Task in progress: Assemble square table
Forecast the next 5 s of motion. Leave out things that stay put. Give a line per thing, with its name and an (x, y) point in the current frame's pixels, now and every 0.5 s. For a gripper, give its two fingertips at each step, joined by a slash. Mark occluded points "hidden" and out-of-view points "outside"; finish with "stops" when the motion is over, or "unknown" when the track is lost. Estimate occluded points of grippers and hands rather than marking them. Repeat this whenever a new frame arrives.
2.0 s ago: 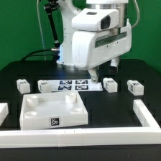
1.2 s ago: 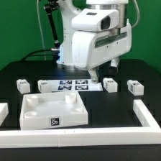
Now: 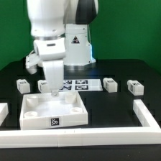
white square tabletop: (53, 110) (53, 110) (53, 111) (53, 111) (64, 113) (94, 115) (108, 117) stops
gripper: (55, 95)/(53, 85) (49, 105)/(48, 94) (48, 102)/(48, 96) (48, 100)/(48, 99) (57, 100)/(58, 99) (93, 102)/(93, 101) (101, 104)/(100, 102) (101, 107)/(100, 100) (101, 110)/(99, 97) (102, 107)/(102, 94) (116, 89)/(124, 79)

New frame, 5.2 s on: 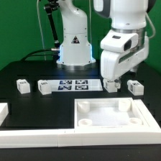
white tagged table leg: (136, 88) (136, 88) (136, 88) (136, 88) (136, 88) (136, 88) (135, 87) (135, 86) (131, 69) (130, 59) (127, 55)
gripper: (121, 86)/(133, 78) (122, 85)/(138, 79) (132, 84)/(151, 80) (137, 85)/(155, 81) (133, 84)/(151, 80) (129, 90)/(146, 86) (133, 90)/(142, 87) (134, 89)/(141, 88) (129, 67)/(137, 65) (128, 62)/(136, 60) (121, 47)/(131, 45)

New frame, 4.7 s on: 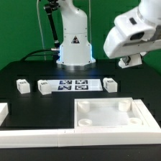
white tagged table leg: (130, 60) (126, 52) (138, 64) (147, 76) (134, 87) (135, 98) (137, 104) (138, 107) (135, 107) (134, 106) (134, 106)
gripper: (128, 60)/(137, 59) (121, 49)/(130, 47) (129, 61)/(139, 58) (140, 69)/(151, 67) (126, 80)/(138, 78) (129, 93)/(140, 91) (131, 98)/(142, 95) (132, 102)/(143, 99) (128, 102)/(147, 99) (125, 103)/(149, 98) (120, 98)/(145, 92)

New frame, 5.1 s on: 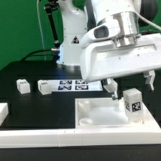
white tagged table leg: (134, 106) (134, 106) (134, 106) (135, 105) (136, 106) (138, 107) (136, 107) (136, 108) (137, 108) (137, 108) (135, 107)
gripper: (120, 99)/(146, 93) (124, 103)/(149, 94) (127, 105)/(152, 96) (130, 102)/(144, 100) (128, 100)/(142, 102) (132, 99)/(142, 103) (130, 99)/(150, 104) (127, 101)/(158, 100) (125, 105)/(151, 97) (130, 103)/(143, 100) (128, 101)/(141, 102)

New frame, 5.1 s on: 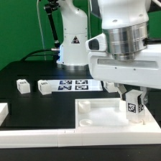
gripper: (128, 100)/(140, 103) (130, 100)/(140, 105) (122, 101)/(152, 101) (123, 104)/(153, 100) (130, 103)/(145, 102) (131, 101)/(140, 104) (133, 100)/(139, 105) (125, 102)/(150, 106) (122, 104)/(152, 103) (129, 104)/(142, 104) (131, 102)/(141, 106)

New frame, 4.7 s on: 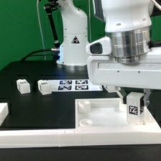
white square tabletop: (109, 118) (109, 118) (109, 118) (109, 118) (109, 118) (109, 118) (109, 117) (109, 117) (108, 113) (105, 117) (105, 117)
white tagged table leg: (136, 109) (137, 109) (137, 109) (137, 109) (137, 109) (137, 109) (137, 109) (138, 109) (137, 109) (132, 109) (132, 109)
gripper: (129, 103)/(142, 105) (135, 102)/(141, 107) (131, 101)/(145, 108) (125, 102)/(153, 105) (130, 104)/(154, 103) (131, 104)/(145, 105) (135, 102)/(142, 107) (137, 102)/(141, 108) (140, 102)/(138, 109) (140, 100)/(136, 112) (142, 85)/(139, 97)

